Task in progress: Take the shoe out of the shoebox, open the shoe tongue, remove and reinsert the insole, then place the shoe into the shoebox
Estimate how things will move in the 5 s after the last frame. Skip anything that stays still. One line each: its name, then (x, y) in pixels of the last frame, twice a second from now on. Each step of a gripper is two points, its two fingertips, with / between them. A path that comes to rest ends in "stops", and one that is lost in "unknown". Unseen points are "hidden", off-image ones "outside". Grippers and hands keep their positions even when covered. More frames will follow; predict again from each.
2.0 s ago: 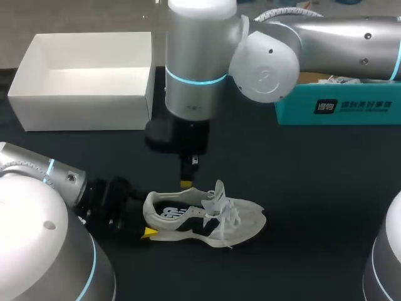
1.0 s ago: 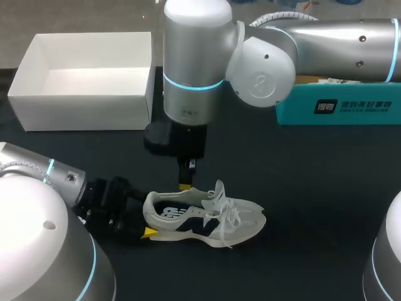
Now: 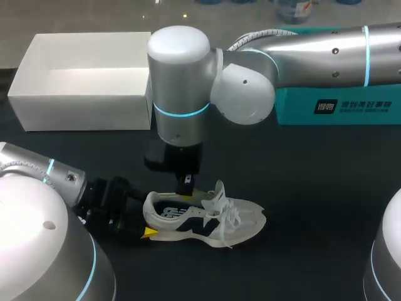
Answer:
black and blue insole: (204, 219) (204, 219) (204, 219) (204, 219) (204, 220) (204, 221) (204, 218) (203, 213) (200, 206) (190, 195) (183, 191)
robot's right gripper: (187, 199)/(187, 199) (192, 204)/(192, 204) (193, 203)/(193, 203) (191, 211)/(194, 200) (184, 222)/(187, 209) (184, 219)/(184, 218) (183, 209)/(183, 208) (190, 198)/(190, 197) (192, 189)/(192, 189) (179, 172)/(179, 172) (170, 169)/(171, 164)

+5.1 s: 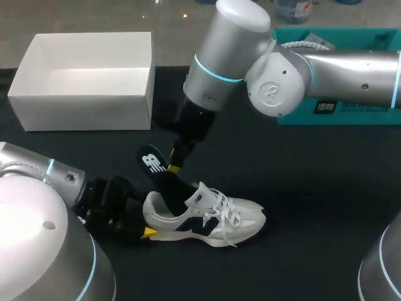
black and blue insole: (182, 191) (182, 191) (181, 192) (176, 178) (170, 154) (185, 119) (187, 119) (185, 116) (189, 105) (195, 96) (199, 85)
robot's right gripper: (172, 171)/(173, 162) (172, 187)/(177, 166) (168, 190)/(170, 176) (167, 177)/(167, 176) (165, 140)/(165, 139) (177, 108)/(177, 107) (179, 108)/(179, 107) (176, 105)/(176, 104) (182, 91)/(182, 90) (191, 81)/(191, 81) (195, 70)/(195, 69)

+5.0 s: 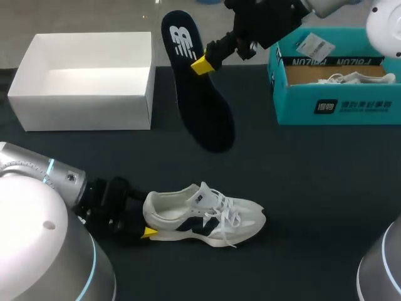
black and blue insole: (199, 85) (200, 87) (200, 87) (200, 87) (200, 87) (204, 82) (207, 77) (211, 74) (211, 74) (211, 74) (214, 71)
robot's left gripper: (160, 209)/(156, 233) (160, 208)/(156, 235) (152, 205)/(146, 235) (135, 190)/(125, 221) (120, 187)/(106, 219) (114, 184)/(99, 217) (114, 184)/(99, 217) (117, 184)/(102, 218) (155, 177)/(142, 210) (182, 178)/(172, 209) (185, 181)/(177, 208)
robot's right gripper: (195, 70)/(195, 69) (196, 71)/(196, 71) (196, 71)/(196, 71) (196, 71)/(196, 71) (196, 71)/(196, 71) (196, 71)/(196, 71) (202, 62)/(203, 61) (207, 59)/(207, 58) stops

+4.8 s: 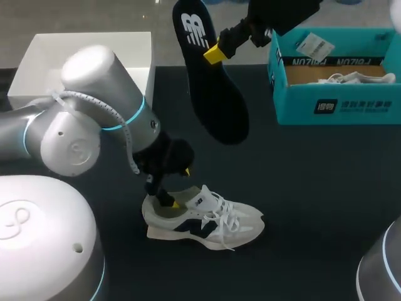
white sneaker: (202, 219) (202, 221) (201, 223) (200, 227) (199, 233) (191, 238) (190, 244) stops
black and blue insole: (211, 74) (218, 68) (226, 61) (234, 57) (242, 54) (246, 53) stops
robot's left gripper: (185, 177)/(176, 206) (188, 195)/(183, 208) (185, 201)/(184, 202) (193, 198)/(192, 200) (200, 200)/(199, 201) (202, 212)/(200, 212) (204, 216)/(202, 217) (220, 216)/(205, 218) (224, 170)/(193, 188) (204, 144)/(179, 172) (195, 140)/(181, 175)
robot's right gripper: (208, 59)/(208, 58) (208, 59)/(208, 58) (212, 51)/(212, 50) (242, 35)/(242, 34) stops

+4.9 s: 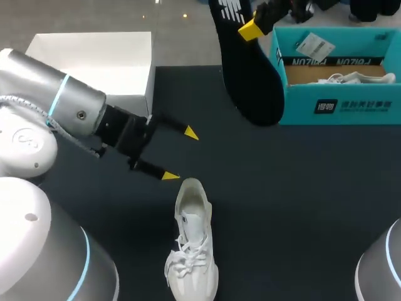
black and blue insole: (246, 53) (246, 53) (246, 53) (246, 53) (246, 53) (246, 53) (247, 64) (242, 95) (233, 117) (221, 122) (213, 122)
robot's left gripper: (196, 141)/(179, 175) (191, 131)/(187, 167) (186, 120)/(184, 153) (196, 104)/(197, 138) (198, 103)/(199, 137) (198, 103)/(199, 137) (200, 100)/(202, 132) (206, 99)/(209, 125) (206, 97)/(208, 122) (206, 104)/(208, 126) (208, 115)/(209, 127)
robot's right gripper: (243, 36)/(243, 35) (243, 36)/(243, 35) (243, 36)/(243, 35) (243, 36)/(243, 35) (243, 36)/(243, 35) (243, 36)/(243, 35) (246, 45)/(246, 45) (248, 82)/(248, 82) (241, 99)/(241, 99) (225, 104)/(225, 105) (218, 99)/(218, 99)

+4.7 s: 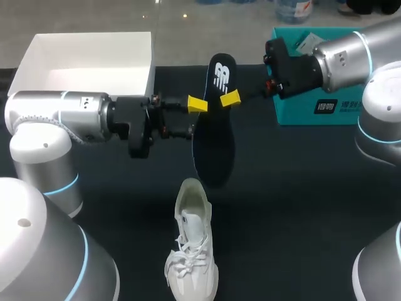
black and blue insole: (216, 122) (212, 122) (208, 122) (206, 124) (204, 128) (203, 130) (203, 131) (202, 128) (196, 123) stops
robot's left gripper: (207, 108)/(208, 129) (208, 119)/(209, 125) (206, 122)/(206, 124) (203, 124)/(203, 126) (202, 124)/(202, 126) (200, 126)/(199, 127) (201, 124)/(201, 126) (202, 126)/(202, 127) (193, 120)/(193, 122) (192, 116)/(191, 119) (193, 121)/(192, 124)
robot's right gripper: (221, 102)/(221, 102) (216, 99)/(216, 99) (218, 100)/(219, 101) (226, 93)/(234, 81) (227, 92)/(236, 67) (241, 82)/(250, 54) (246, 74)/(257, 45) (243, 72)/(254, 43) stops

